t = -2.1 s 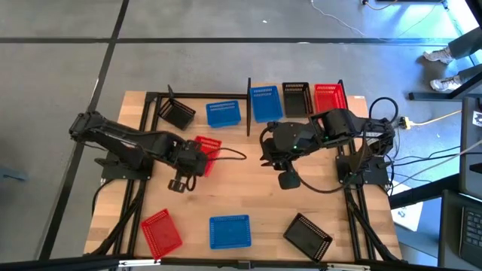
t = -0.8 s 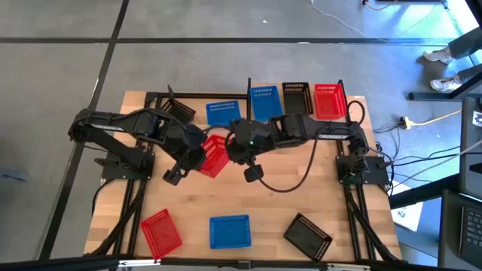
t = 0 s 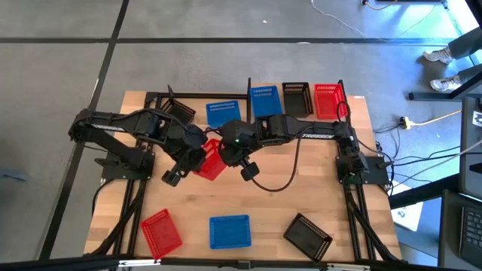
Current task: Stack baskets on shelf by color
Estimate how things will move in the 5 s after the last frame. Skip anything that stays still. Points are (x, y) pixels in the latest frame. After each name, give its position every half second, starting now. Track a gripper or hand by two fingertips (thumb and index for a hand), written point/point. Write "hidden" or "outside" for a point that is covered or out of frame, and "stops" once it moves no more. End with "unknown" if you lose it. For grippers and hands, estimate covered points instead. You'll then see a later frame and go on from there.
red plastic basket: (211, 160) (213, 160) (214, 160) (217, 158) (219, 153) (218, 150) (215, 159) (212, 162) (212, 165) stops
robot's left gripper: (200, 172)/(200, 172) (201, 171)/(201, 171) (204, 168)/(203, 170) (207, 163)/(205, 167) (205, 150)/(203, 155) (203, 135)/(202, 141) (212, 130)/(211, 135) (206, 122)/(205, 127) (206, 131)/(205, 136) (209, 136)/(208, 140) (203, 148)/(201, 152)
robot's right gripper: (224, 161)/(222, 157) (224, 163)/(222, 159) (225, 163)/(225, 163) (228, 162)/(228, 162) (230, 154)/(230, 154) (232, 157)/(232, 157) (229, 167)/(229, 167) (229, 171)/(229, 171) (230, 174)/(230, 174) (231, 176)/(231, 176) (232, 168)/(232, 168)

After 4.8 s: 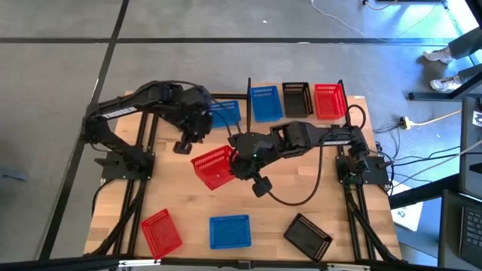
red plastic basket: (215, 167) (218, 163) (228, 148) (239, 132) (254, 114) (283, 84) (310, 82) (333, 86) (337, 89) (335, 92) (333, 94)
robot's left gripper: (205, 139)/(204, 143) (203, 152)/(201, 156) (197, 151)/(195, 156) (194, 146)/(193, 150) (184, 124)/(184, 130) (185, 126)/(184, 132) (189, 125)/(188, 131) (189, 126)/(188, 131) (194, 128)/(193, 134) (198, 130)/(197, 135) (198, 108)/(199, 114)
robot's right gripper: (231, 174)/(231, 174) (234, 166)/(234, 166) (236, 160)/(236, 160) (239, 146)/(239, 146) (258, 127)/(258, 127) (284, 95)/(284, 95) (307, 89)/(307, 89) (335, 91)/(335, 91) (333, 90)/(333, 90) (329, 91)/(329, 91) (326, 92)/(326, 92)

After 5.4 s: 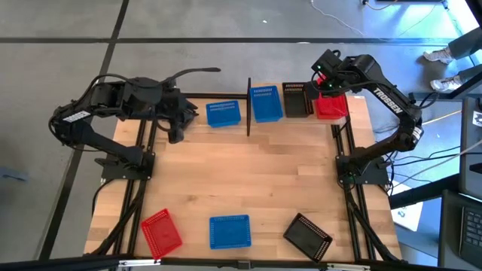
robot's left gripper: (198, 108)/(199, 114) (198, 108)/(199, 114) (198, 108)/(199, 114) (198, 108)/(199, 114) (198, 109)/(199, 115) (198, 109)/(199, 115) (198, 109)/(199, 115) (198, 109)/(199, 115) (192, 114)/(193, 119) (180, 126)/(182, 130) (181, 153)/(180, 158)
robot's right gripper: (324, 92)/(327, 92) (323, 92)/(328, 92) (320, 92)/(320, 92) (323, 99)/(323, 99) (320, 89)/(320, 89) (324, 89)/(324, 89) (326, 89)/(326, 89) (327, 95)/(327, 95) (311, 94)/(311, 94) (295, 152)/(295, 152) (280, 191)/(280, 191)

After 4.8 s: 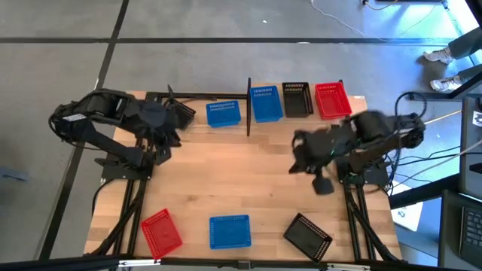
blue plastic basket: (230, 232) (230, 232) (230, 232) (230, 232) (230, 232) (230, 232) (230, 232) (230, 232) (230, 232) (226, 216) (222, 198)
robot's left gripper: (181, 142)/(182, 146) (172, 175)/(171, 180) (163, 197)/(162, 202) (166, 204)/(165, 209) (166, 204)/(165, 209) (166, 204)/(165, 209) (166, 204)/(165, 209) (166, 201)/(165, 206) (167, 200)/(166, 205) (167, 200)/(167, 205) (173, 194)/(172, 199)
robot's right gripper: (290, 175)/(290, 175) (262, 202)/(262, 202) (245, 213)/(245, 213) (241, 214)/(241, 213) (238, 215)/(238, 213) (238, 218)/(237, 217) (237, 217)/(236, 212) (236, 221)/(235, 214) (242, 220)/(241, 213) (241, 218)/(241, 216) (237, 198)/(237, 198)

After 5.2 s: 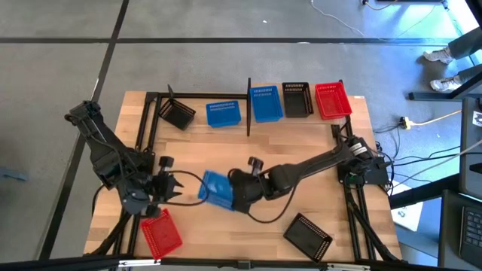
blue plastic basket: (220, 190) (218, 177) (216, 164) (216, 155) (218, 154) (218, 153) (218, 152) (218, 150) (216, 144) (220, 132) (236, 112)
robot's left gripper: (184, 189)/(183, 194) (195, 180)/(193, 184) (202, 173)/(201, 177) (204, 167)/(203, 172) (208, 163)/(207, 167) (208, 163)/(207, 167) (209, 159)/(209, 160) (209, 161)/(209, 161) (205, 156)/(205, 156) (207, 143)/(207, 143) (222, 120)/(222, 120)
robot's right gripper: (236, 181)/(236, 181) (234, 154)/(234, 154) (234, 151)/(234, 151) (234, 150)/(234, 150) (235, 149)/(235, 149) (235, 149)/(235, 149) (235, 149)/(235, 149) (233, 151)/(235, 148) (238, 157)/(240, 151) (254, 170)/(256, 163) (279, 166)/(280, 158)

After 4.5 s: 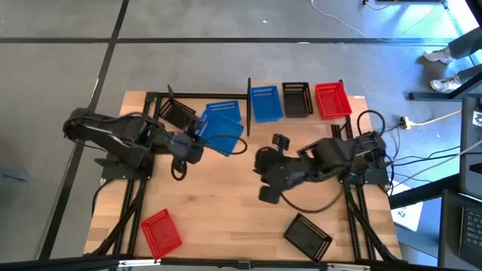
blue plastic basket: (220, 132) (236, 112) (248, 99) (258, 96) (259, 96) (260, 96) (261, 95) (261, 95) (262, 99) (263, 103) (264, 104)
human hand: outside outside (185, 269)/(193, 268) (213, 269)/(224, 266) (216, 268)/(227, 264) (217, 268)/(228, 264) (219, 269)/(230, 265) (220, 269)/(231, 265) (211, 269)/(222, 264) (202, 269)/(212, 264) outside
robot's left gripper: (207, 143)/(207, 143) (222, 120)/(222, 120) (235, 100)/(235, 100) (245, 96)/(245, 96) (246, 97)/(246, 97) (248, 95)/(247, 96) (248, 94)/(247, 94) (249, 95)/(248, 95) (252, 94)/(250, 95) (250, 83)/(249, 85) (228, 75)/(229, 79)
robot's right gripper: (254, 170)/(256, 163) (279, 166)/(280, 158) (284, 138)/(286, 131) (287, 110)/(292, 105) (287, 106)/(292, 101) (287, 106)/(292, 101) (287, 106)/(292, 101) (287, 106)/(292, 101) (287, 106)/(292, 101) (285, 110)/(291, 105) (277, 137)/(280, 131)

